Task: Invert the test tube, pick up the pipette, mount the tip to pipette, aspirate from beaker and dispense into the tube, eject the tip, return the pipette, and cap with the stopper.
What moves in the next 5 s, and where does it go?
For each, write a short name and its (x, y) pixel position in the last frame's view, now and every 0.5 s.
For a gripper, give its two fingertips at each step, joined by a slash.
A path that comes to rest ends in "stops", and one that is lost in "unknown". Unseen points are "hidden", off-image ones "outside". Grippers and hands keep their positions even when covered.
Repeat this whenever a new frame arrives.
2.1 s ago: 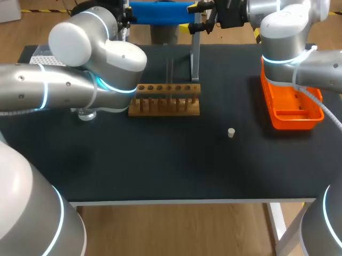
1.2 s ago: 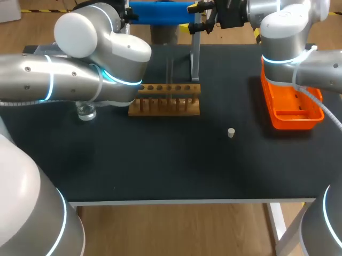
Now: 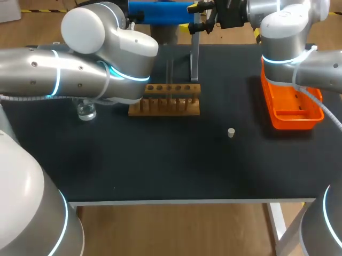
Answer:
robot's left gripper: (117, 11)/(139, 12) (115, 3)/(140, 4) outside/(146, 0) outside/(142, 7) (123, 1)/(142, 16) (132, 21)/(141, 39) (145, 36)/(149, 54) (155, 44)/(160, 63) (163, 49)/(166, 67) (170, 53)/(174, 70) (172, 59)/(178, 76)

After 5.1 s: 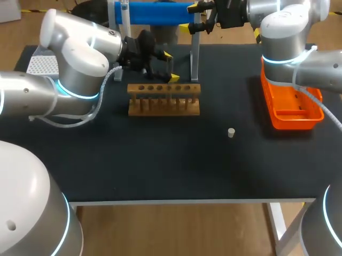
robot's right gripper: (178, 27)/(185, 11) (178, 27)/(185, 11) (178, 27)/(185, 11) (178, 27)/(185, 11) (179, 27)/(186, 11) (203, 39)/(210, 21) (237, 66)/(245, 49) (256, 95)/(263, 76) (255, 120)/(263, 102) (246, 135)/(253, 116) (236, 141)/(244, 122)

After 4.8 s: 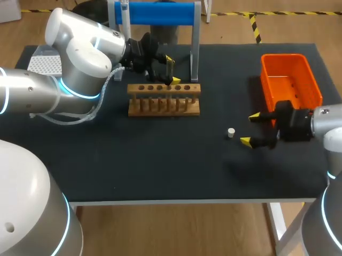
small white stopper: (231, 132) (231, 132) (231, 132) (231, 132) (231, 132) (231, 132) (230, 130) (229, 122) (228, 104) (222, 83) (209, 68)
robot's right gripper: (240, 140)/(248, 121) (230, 142)/(240, 124) (226, 141)/(236, 124) (224, 138)/(233, 124) (223, 137)/(230, 126) (224, 134)/(229, 127) (225, 132)/(227, 129) (222, 127)/(224, 123) (222, 106)/(224, 102) (217, 85)/(218, 81) (205, 67)/(205, 63)

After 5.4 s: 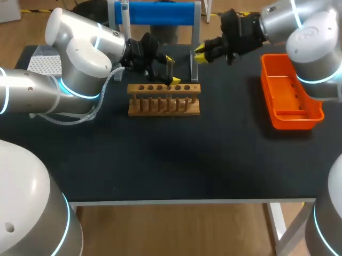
small white stopper: (199, 55) (183, 49) (176, 49) (172, 51) (170, 53) (170, 54) (169, 53) (169, 55) (169, 56) stops
robot's right gripper: (193, 59)/(193, 55) (179, 52)/(179, 48) (172, 52)/(172, 49) (167, 53)/(167, 50) (166, 55)/(166, 52) (166, 56)/(166, 53) (165, 55)/(165, 51) (164, 56)/(165, 53) (165, 59)/(165, 55) (165, 65)/(166, 56) (171, 61)/(171, 43)

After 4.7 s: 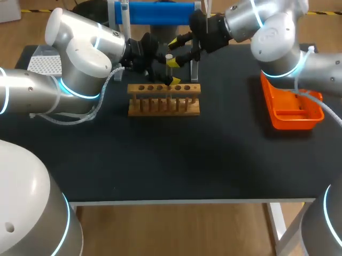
robot's right gripper: (166, 64)/(167, 50) (175, 58)/(174, 39) (176, 51)/(174, 42) (171, 47)/(171, 47) (167, 51)/(167, 51) (165, 53)/(165, 53) (164, 55)/(164, 55) (164, 57)/(164, 57) (164, 49)/(164, 49) (180, 50)/(178, 38) (205, 75)/(204, 54)

